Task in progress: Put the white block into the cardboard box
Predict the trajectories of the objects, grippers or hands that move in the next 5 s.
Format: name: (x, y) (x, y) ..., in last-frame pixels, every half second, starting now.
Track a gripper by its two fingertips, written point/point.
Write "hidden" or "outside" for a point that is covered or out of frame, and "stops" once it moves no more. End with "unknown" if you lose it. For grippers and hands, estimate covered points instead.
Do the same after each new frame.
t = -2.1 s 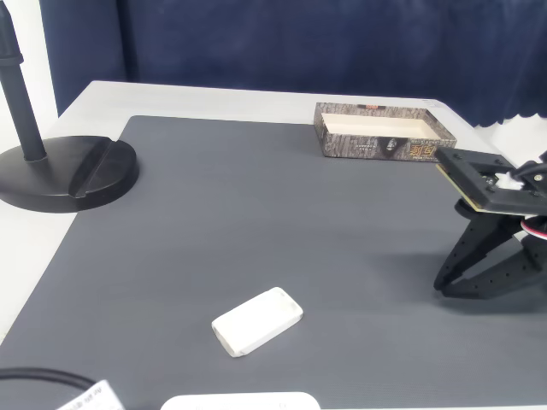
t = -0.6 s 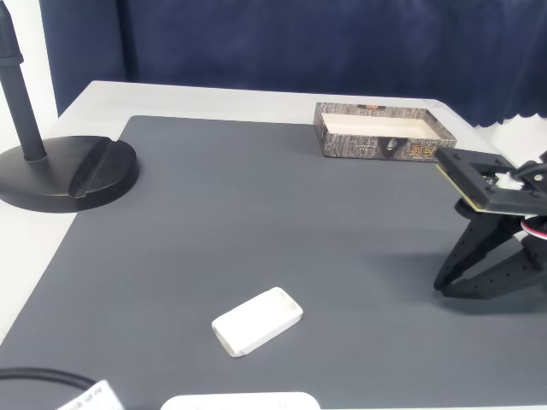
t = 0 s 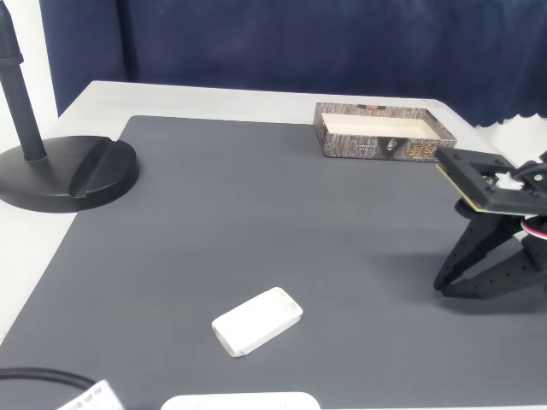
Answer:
black robot gripper: (437, 287)/(444, 293) (431, 278)/(438, 284) (416, 268)/(423, 274) (367, 250)/(373, 257) (332, 265)/(338, 272) (297, 279)/(302, 286) (262, 293)/(267, 301) (260, 294)/(266, 302) (258, 296)/(265, 304) (257, 295)/(265, 303) (257, 292)/(266, 300)

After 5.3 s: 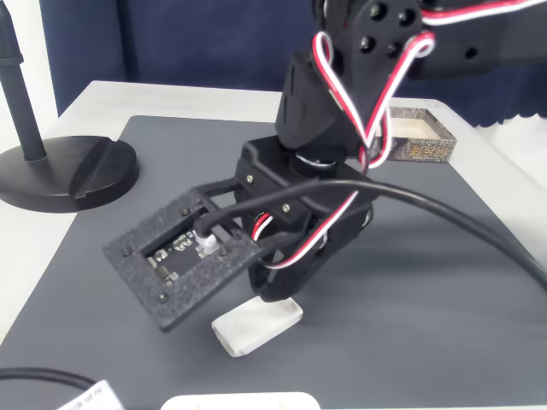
black robot gripper: (257, 290)/(267, 298) (251, 286)/(278, 312) (244, 282)/(289, 325) (241, 279)/(297, 333) (242, 278)/(302, 333) (242, 279)/(303, 335) (240, 285)/(299, 342) (228, 288)/(284, 348) (231, 293)/(280, 348) (234, 299)/(277, 348) (235, 301)/(272, 344)

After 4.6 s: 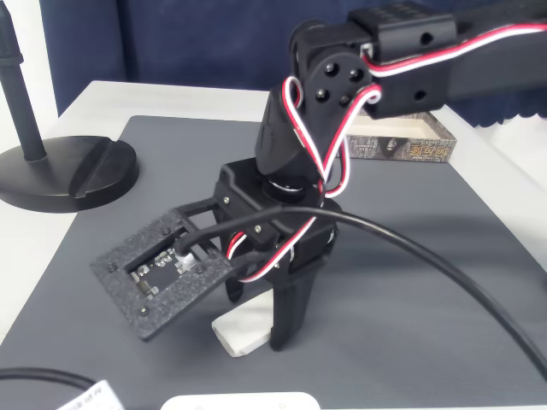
white block: (257, 321) (255, 319) (253, 318) (252, 317) (251, 315) (267, 286) (287, 249) (302, 206) (318, 160) (359, 118) (383, 97)
black robot gripper: (234, 300)/(276, 348) (235, 301)/(271, 343) (236, 302)/(268, 339) (237, 302)/(266, 336) (238, 302)/(264, 333) (255, 270)/(281, 302) (276, 231)/(303, 264) (292, 189)/(314, 219) (312, 145)/(326, 171) (356, 107)/(365, 127) (382, 89)/(386, 106)

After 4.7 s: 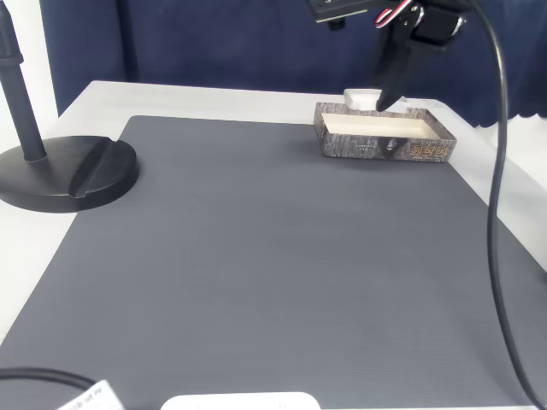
white block: (376, 101) (387, 95) (398, 89) (389, 98) (385, 108) (383, 118) (384, 122) (384, 124) (385, 127) (381, 131) (379, 133)
black robot gripper: (374, 92)/(380, 109) (386, 87)/(390, 103) (398, 81)/(400, 97) (390, 90)/(390, 105) (384, 100)/(386, 115) (380, 109)/(384, 124) (380, 113)/(385, 128) (381, 116)/(386, 131) (382, 118)/(387, 134) (376, 117)/(387, 138) (374, 105)/(385, 124)

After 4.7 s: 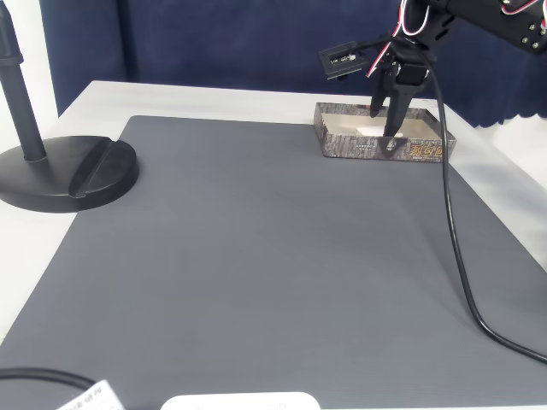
black robot gripper: (373, 116)/(387, 139) (374, 98)/(384, 113) (376, 80)/(381, 87) (364, 98)/(367, 102) (346, 142)/(349, 147) (334, 193)/(339, 201) (353, 206)/(359, 214) (369, 217)/(376, 225) (377, 224)/(384, 231) (391, 238)/(399, 245) (417, 264)/(424, 271)

